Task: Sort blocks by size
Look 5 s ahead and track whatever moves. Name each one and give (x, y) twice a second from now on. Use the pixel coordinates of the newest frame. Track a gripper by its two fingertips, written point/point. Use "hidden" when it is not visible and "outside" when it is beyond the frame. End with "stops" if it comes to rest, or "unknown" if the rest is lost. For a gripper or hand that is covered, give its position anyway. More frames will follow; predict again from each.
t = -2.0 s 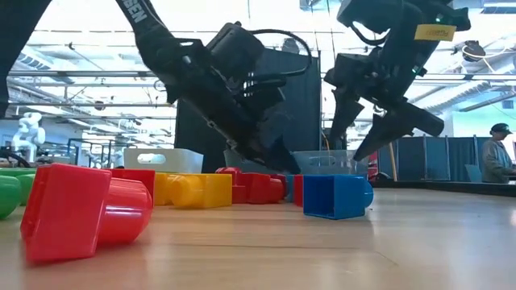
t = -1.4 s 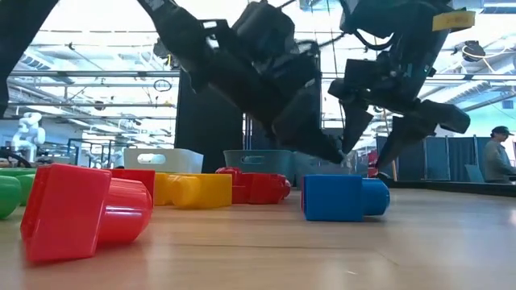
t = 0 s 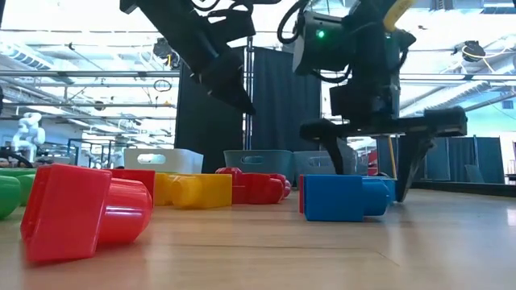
long blue four-stud block: (356, 190) (371, 162) (343, 88) (336, 79) (335, 76) (333, 75) (329, 76) (316, 80) (296, 93) (286, 101) (265, 92)
robot's left gripper: (245, 106)/(251, 111) (245, 99)/(250, 106) (266, 68)/(266, 77) (283, 56)/(284, 70) (299, 53)/(298, 61) (303, 60)/(302, 65) (300, 65)/(300, 68) (290, 69)/(292, 72) (268, 87)/(271, 90) (263, 90)/(268, 93) (246, 88)/(251, 91)
robot's right gripper: (397, 203)/(349, 198) (407, 167)/(373, 181) (365, 78)/(344, 106) (363, 73)/(342, 103) (357, 68)/(336, 98) (356, 68)/(335, 98) (348, 64)/(325, 100) (346, 65)/(332, 86) (354, 68)/(350, 82) (356, 84)/(353, 97) (355, 79)/(356, 96)

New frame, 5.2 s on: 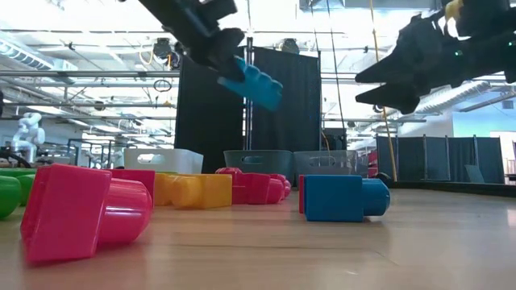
long blue four-stud block: (251, 84) (198, 113) (188, 131) (178, 149) hidden hidden hidden hidden hidden hidden hidden
robot's left gripper: (233, 77)/(239, 78) (181, 107)/(190, 107) (167, 129)/(177, 128) (168, 149)/(177, 148) (176, 147)/(189, 145) (178, 143)/(197, 141) (187, 113)/(201, 110) (163, 113)/(169, 115) (137, 117)/(137, 119) (130, 115)/(130, 114) (111, 136)/(106, 136)
robot's right gripper: (354, 79)/(356, 97) (331, 84)/(333, 106) (306, 97)/(311, 117) (306, 97)/(311, 117) (308, 104)/(312, 122) (309, 104)/(312, 122) (287, 99)/(292, 117) (217, 109)/(230, 119) (177, 143)/(194, 149) (175, 170)/(189, 171) (170, 168)/(184, 172)

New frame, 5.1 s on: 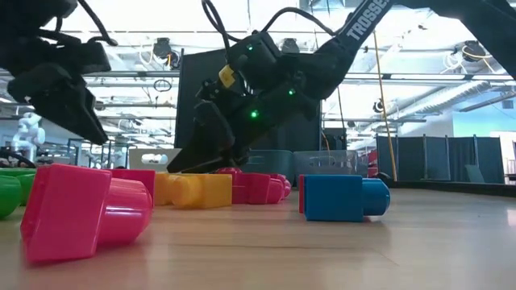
long green four-stud block: (143, 183) (149, 173) (177, 178) (186, 180) (190, 181) (200, 177) (214, 169) (210, 169) (205, 168) (201, 168) (197, 180)
short red block: (264, 188) (264, 188) (264, 188) (265, 188) (266, 188) (270, 188) (277, 188) (281, 189) (285, 190) stops
robot's left gripper: (106, 141)/(101, 141) (94, 175)/(88, 181) (116, 173)/(111, 178) (123, 169)/(119, 172) (123, 169)/(120, 172) (126, 165)/(122, 167) (135, 142)/(129, 147) (145, 123)/(129, 136) (151, 117)/(139, 128) (160, 141)/(150, 157) (173, 152)/(164, 168)
robot's right gripper: (170, 168)/(183, 172) (170, 141)/(182, 149) (186, 160)/(199, 163) (192, 174)/(206, 174) (202, 177)/(208, 177) (205, 177)/(205, 177) (233, 149)/(234, 150) (238, 123)/(239, 123) (247, 147)/(248, 146) (249, 185)/(248, 172) (223, 169)/(229, 164)

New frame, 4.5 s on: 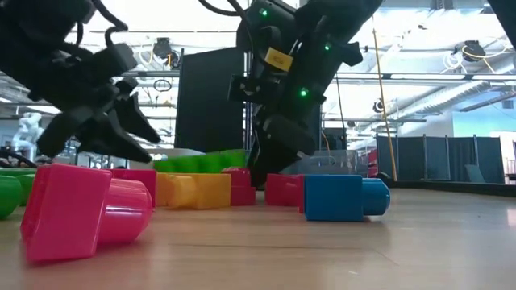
long green four-stud block: (201, 168) (197, 180) hidden hidden (211, 184) (211, 184) (217, 183) (229, 160) (232, 126) (227, 116) (223, 106)
red two-stud block: (237, 187) (239, 187) (245, 187) stops
robot's left gripper: (160, 141)/(150, 157) (173, 152)/(164, 168) (177, 157)/(170, 171) (180, 157)/(174, 170) (180, 157)/(176, 168) (180, 157)/(175, 168) (179, 157)/(178, 165) (183, 128)/(187, 124) (191, 118)/(194, 104) (195, 114)/(194, 99) (196, 106)/(196, 101)
robot's right gripper: (249, 185)/(248, 172) (223, 169)/(229, 164) (209, 174)/(218, 181) (227, 188)/(238, 192) (242, 146)/(252, 155) (240, 183)/(255, 187) (248, 195)/(254, 192) (259, 167)/(262, 155) (261, 130)/(263, 114) (250, 117)/(252, 100) (249, 117)/(251, 98)

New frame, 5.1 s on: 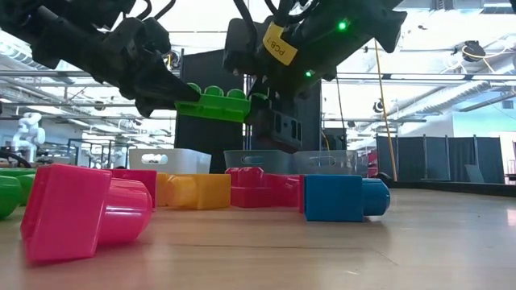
long green four-stud block: (222, 104) (201, 107) (167, 116) (155, 142) (155, 163) stops
red two-stud block: (248, 188) (248, 188) (248, 188) (248, 188) (248, 188) (248, 188) (250, 188) (260, 188) (269, 188) (275, 188) (275, 188)
short red block: (289, 190) (289, 190) (289, 190) (289, 190) (289, 190) (289, 190) (290, 190) (298, 190) (305, 191) (310, 191) (310, 191)
robot's left gripper: (196, 106)/(196, 101) (191, 92)/(193, 89) (147, 115)/(153, 114) (138, 133)/(152, 132) (155, 139)/(171, 136) (169, 120)/(178, 111) (136, 138)/(135, 128) (108, 161)/(104, 154) (122, 181)/(119, 176) (139, 181)/(138, 174) (148, 176)/(150, 170)
robot's right gripper: (248, 118)/(251, 97) (256, 121)/(274, 105) (265, 136)/(285, 125) (260, 136)/(280, 125) (260, 136)/(280, 125) (261, 155)/(273, 142) (177, 131)/(195, 135) (160, 146)/(180, 153) (194, 182)/(210, 182) (227, 137)/(238, 142) (220, 173)/(229, 171)

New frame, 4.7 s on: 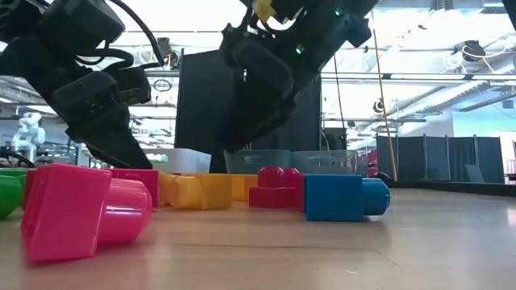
long red four-stud block: hidden hidden hidden (196, 189) (193, 190) hidden hidden (210, 121) (198, 85) (192, 79) (189, 82)
yellow block with round studs: (199, 191) (197, 191) (195, 192) (192, 186) (188, 187) (189, 202) stops
small yellow block: (245, 188) (247, 188) (248, 188) (249, 188) (261, 188) (275, 188) stops
red single-stud block: (85, 212) (85, 212) (85, 212) (85, 212) (81, 212) (75, 213) stops
red two-stud block: (275, 188) (275, 188) (275, 188) (275, 188) (281, 188) (290, 188) stops
robot's left gripper: (144, 179)/(143, 172) (149, 175)/(151, 169) (150, 175)/(153, 168) (150, 174)/(155, 166) (151, 174)/(155, 166) (150, 174)/(155, 166) (157, 156)/(160, 146) (162, 108)/(160, 83) (173, 100)/(171, 70) (186, 94)/(183, 67) (192, 84)/(190, 75)
robot's right gripper: (218, 147)/(229, 150) (216, 175)/(225, 174) (201, 165)/(215, 166) (188, 177)/(213, 180) (210, 206)/(228, 201) (201, 198)/(215, 193) (212, 192)/(222, 180) (235, 134)/(242, 109) (224, 105)/(232, 77) (219, 97)/(228, 70) (219, 100)/(230, 71)

